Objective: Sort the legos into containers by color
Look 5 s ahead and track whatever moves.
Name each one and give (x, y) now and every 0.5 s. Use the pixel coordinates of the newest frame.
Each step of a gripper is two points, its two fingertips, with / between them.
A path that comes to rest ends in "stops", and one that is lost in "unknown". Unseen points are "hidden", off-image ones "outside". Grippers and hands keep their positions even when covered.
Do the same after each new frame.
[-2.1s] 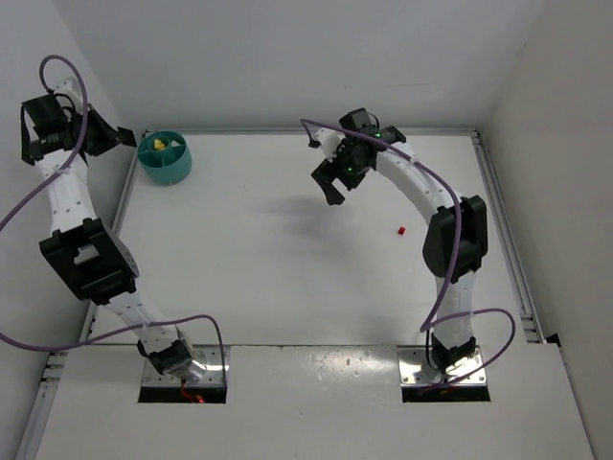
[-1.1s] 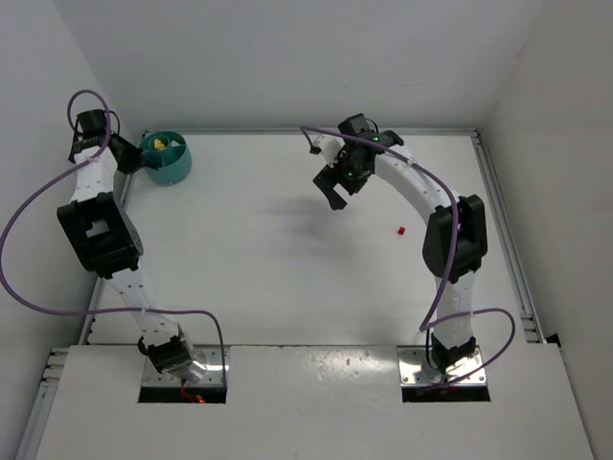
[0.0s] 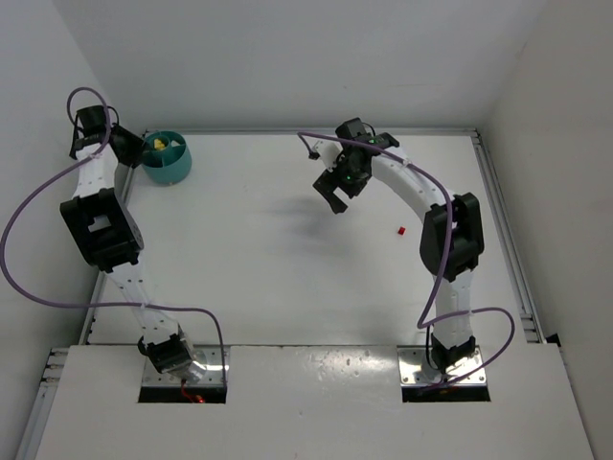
large red lego brick: hidden hidden hidden (431, 207) (427, 207) (424, 207) (331, 183) (295, 186) (287, 188) (251, 168) (184, 130)
robot's left gripper: (144, 157)/(149, 148) (151, 141)/(175, 124) (228, 110)/(258, 122) (247, 151)/(276, 164) (256, 163)/(281, 177) (243, 171)/(268, 176) (265, 174)/(282, 170) (277, 179)/(289, 171) (282, 183)/(287, 179) (252, 171)/(255, 169) (168, 118)/(175, 120)
robot's right gripper: (336, 210)/(353, 188) (343, 199)/(362, 177) (380, 182)/(408, 161) (436, 219)/(461, 202) (434, 219)/(447, 199) (432, 215)/(436, 210) (329, 188)/(332, 182) (303, 196)/(306, 189) (297, 195)/(301, 188) (307, 201)/(317, 184) (341, 211)/(354, 197)

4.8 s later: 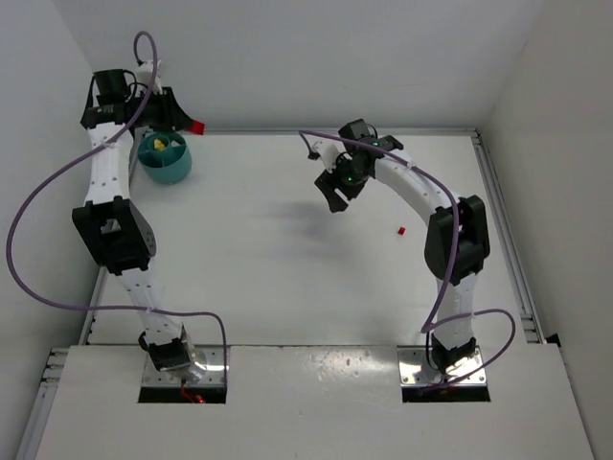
large red lego brick: (194, 126) (172, 137) (170, 150) (175, 157) (174, 159) (174, 159) (174, 159) hidden hidden (174, 159) (174, 159)
small red lego brick: hidden hidden hidden (432, 249) (432, 249) (432, 249) (432, 249) hidden (340, 163) (301, 200) (297, 210)
robot's left gripper: (187, 122)/(193, 122) (163, 132)/(170, 135) (163, 142)/(170, 145) (161, 139)/(180, 147) (207, 127)/(225, 136) (211, 139)/(228, 147) (208, 142)/(226, 147) (219, 149)/(235, 152) (248, 188)/(255, 181) (275, 178)/(279, 179) (283, 197)/(284, 204)
robot's right gripper: (333, 209)/(345, 194) (344, 211)/(357, 196) (348, 213)/(360, 198) (377, 229)/(389, 217) (419, 252)/(430, 241) (430, 254)/(441, 246) (429, 252)/(437, 246) (430, 254)/(432, 252) (345, 167)/(346, 165) (304, 205)/(304, 203) (299, 215)/(299, 214)

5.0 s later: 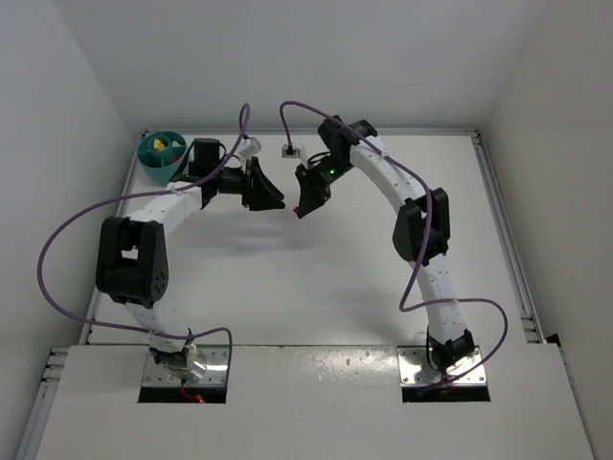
small red lego brick: (297, 210) (293, 215) (287, 218) (286, 218) (285, 218) (274, 224) (262, 192) (217, 159) hidden hidden hidden
robot's left gripper: (283, 197)/(284, 204) (284, 207)/(282, 216) (285, 214)/(283, 221) (284, 215)/(284, 219) (284, 216)/(284, 219) (274, 224)/(273, 226) (262, 198)/(263, 199) (219, 148)/(222, 148) (159, 149)/(163, 148) (161, 154)/(165, 153) (160, 154)/(172, 151)
robot's right gripper: (299, 215)/(299, 214) (298, 220)/(298, 218) (290, 223)/(290, 221) (289, 224)/(288, 221) (288, 222)/(288, 220) (294, 221)/(294, 210) (319, 208)/(321, 198) (328, 212)/(332, 203) (340, 209)/(345, 200) (346, 211)/(354, 200) (365, 216)/(375, 205)

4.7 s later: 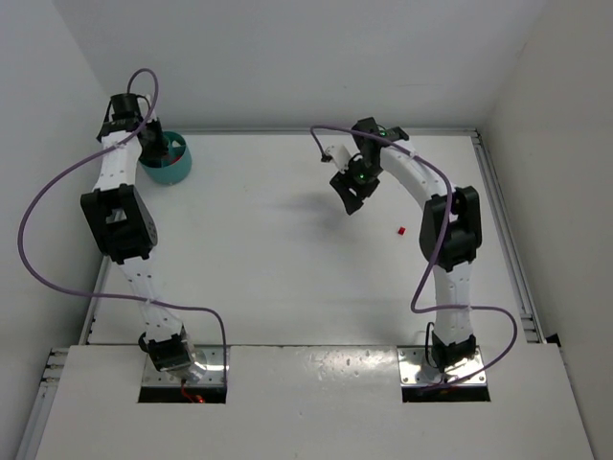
small red lego brick: (401, 231) (401, 231) (401, 231) (401, 231) (401, 231) (401, 231) (382, 219) (352, 201) (329, 198) (315, 198) (312, 200)
robot's left gripper: (162, 155)/(167, 154) (164, 150)/(176, 148) (209, 126)/(222, 129) (209, 134)/(222, 136) (211, 136)/(224, 137) (213, 138)/(225, 139) (218, 143)/(230, 143) (246, 179)/(253, 176) (293, 187)/(296, 187) (303, 193)/(305, 195) (308, 195)/(309, 198)
robot's right gripper: (350, 211)/(360, 200) (381, 218)/(392, 208) (403, 225)/(414, 216) (403, 230)/(410, 223) (401, 230)/(407, 224) (401, 230)/(405, 226) (403, 229)/(404, 228) (368, 199)/(368, 198) (327, 189)/(327, 188) (317, 194)/(317, 193) (314, 196)/(314, 196)

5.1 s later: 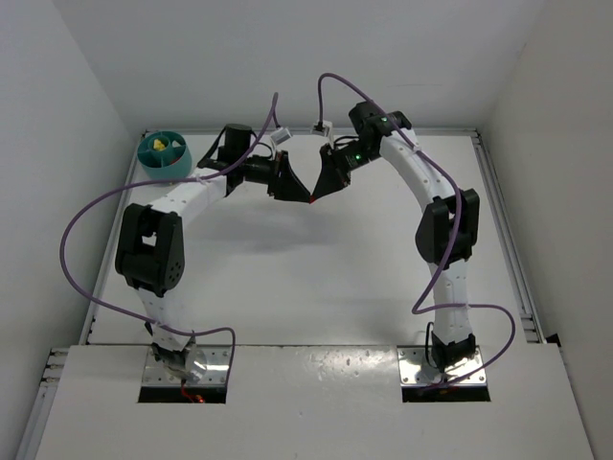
small red lego brick: (311, 200) (311, 201) (311, 202) (311, 202) (272, 172) (214, 151) (178, 145) (173, 151) (171, 156) hidden hidden
robot's left gripper: (309, 195)/(310, 199) (309, 196)/(310, 199) (310, 197)/(310, 200) (310, 199)/(311, 200) (282, 183)/(282, 184) (203, 142)/(204, 142) (173, 134)/(175, 134) (172, 146)/(174, 147) (169, 151)/(171, 151) (157, 145)/(180, 149) (255, 119)/(281, 138)
robot's right gripper: (313, 197)/(313, 196) (313, 197)/(313, 197) (313, 198)/(314, 197) (313, 199)/(313, 198) (324, 200)/(328, 194) (343, 199)/(350, 192) (341, 199)/(348, 192) (342, 199)/(349, 191) (342, 201)/(349, 193) (341, 201)/(348, 193) (364, 205)/(382, 192)

